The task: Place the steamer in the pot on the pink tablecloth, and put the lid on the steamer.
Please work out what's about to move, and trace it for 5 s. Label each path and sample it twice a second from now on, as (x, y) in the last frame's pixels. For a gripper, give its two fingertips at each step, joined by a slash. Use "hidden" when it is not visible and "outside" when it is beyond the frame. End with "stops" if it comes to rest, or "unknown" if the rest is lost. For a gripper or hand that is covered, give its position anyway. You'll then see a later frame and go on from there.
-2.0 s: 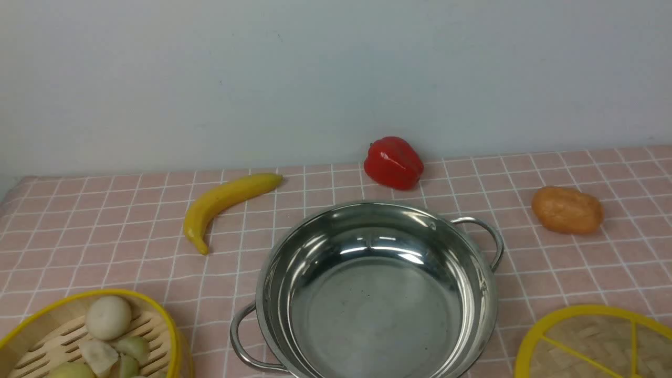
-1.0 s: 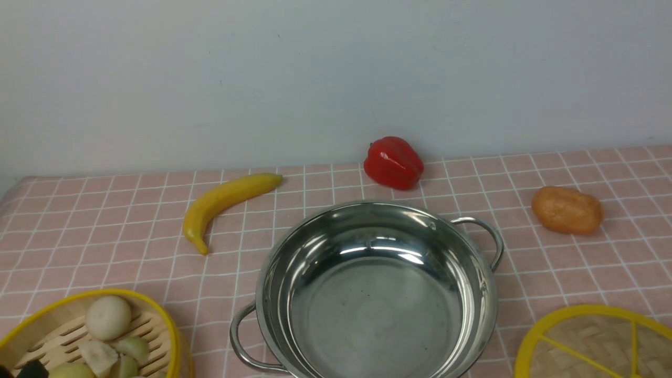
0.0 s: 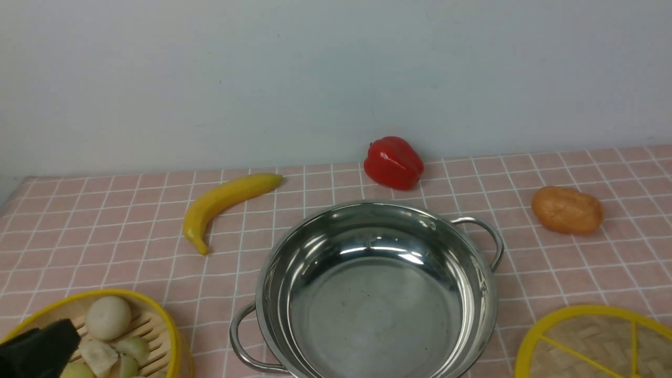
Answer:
yellow-rimmed bamboo steamer with food: (87, 363) (87, 363) (87, 363) (87, 363) (103, 315) (130, 235) (186, 183) (312, 233) (340, 263) (369, 294) (374, 298)
robot's left gripper: (41, 339)/(67, 331) (118, 339)/(142, 336) (133, 339)/(156, 336) (160, 348)/(182, 346) (176, 361)/(185, 360) (154, 314)/(159, 314) (274, 200)/(278, 202) (374, 289)/(377, 294) (399, 325)/(400, 330) (393, 352)/(395, 357) (387, 343)/(403, 374)

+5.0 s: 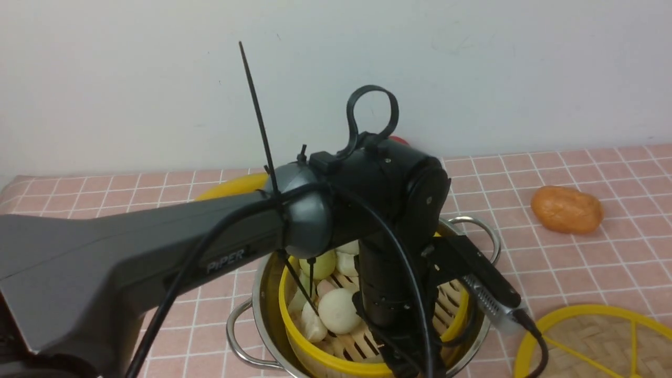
robot's left gripper: (387, 343)/(403, 374) (326, 125)/(341, 142) outside outside (20, 327)/(27, 327) outside outside outside stops
robot's right gripper: outside outside outside outside outside outside outside outside outside outside outside/(653, 377)

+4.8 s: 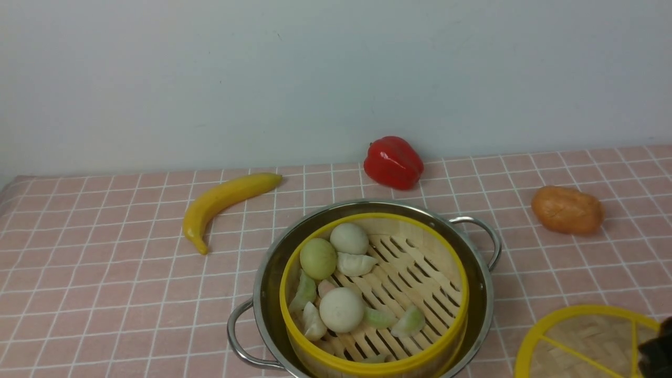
yellow-rimmed woven lid: (615, 372) (615, 372) (615, 372) (627, 331) (624, 278) (540, 200) (402, 220) (373, 262) (373, 269) (373, 276) (366, 265)
robot's right gripper: (659, 375)/outside (638, 371)/(662, 368) outside outside (655, 249)/(671, 246) (542, 171)/(553, 163) (401, 202)/(405, 188) (378, 244)/(381, 231) (373, 256)/(375, 243) (374, 265)/(376, 252) (364, 250)/(366, 237)

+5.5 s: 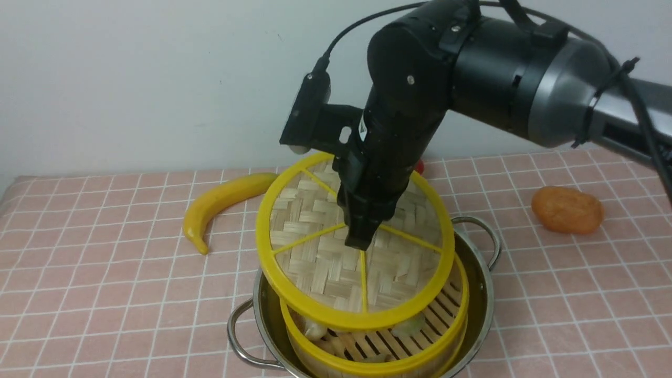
yellow-rimmed woven lid: (355, 240) (367, 265) (374, 280) (373, 283) (372, 286) (372, 286) (373, 286) (365, 265) (374, 284) stops
robot's right gripper: (357, 219)/(361, 206) (372, 242)/(377, 229) (373, 256)/(378, 243) (369, 255)/(373, 243) (365, 260)/(369, 248) (355, 257)/(362, 237) (358, 254)/(361, 244) (348, 234)/(351, 224) (355, 251)/(356, 247) (351, 249)/(351, 249) (347, 239)/(357, 217)

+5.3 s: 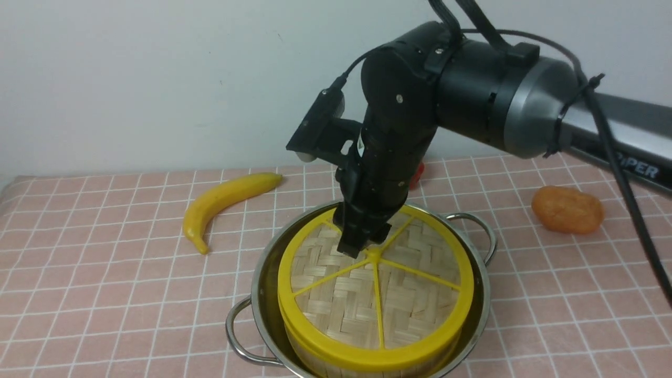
yellow-rimmed woven lid: (375, 286) (375, 286) (375, 286) (375, 286) (373, 288) (368, 285) (363, 282) (361, 280) (362, 280) (366, 283) (370, 289)
robot's right gripper: (355, 240)/(369, 213) (355, 243)/(368, 226) (364, 256)/(384, 240) (373, 275)/(392, 258) (377, 270)/(385, 263) (366, 242)/(367, 241) (355, 242)/(356, 241) (341, 258)/(360, 238) (357, 251)/(365, 242) (358, 250)/(365, 241) (366, 262)/(374, 253)

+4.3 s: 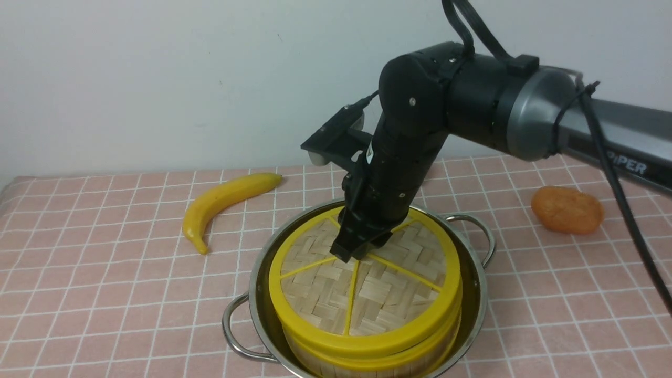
robot's right gripper: (357, 251)/(365, 242) (360, 244)/(367, 235) (367, 264)/(374, 254) (364, 259)/(371, 250) (360, 253)/(367, 243) (363, 255)/(370, 246) (365, 268)/(382, 245) (369, 189)/(369, 189) (388, 180)/(389, 179) outside outside

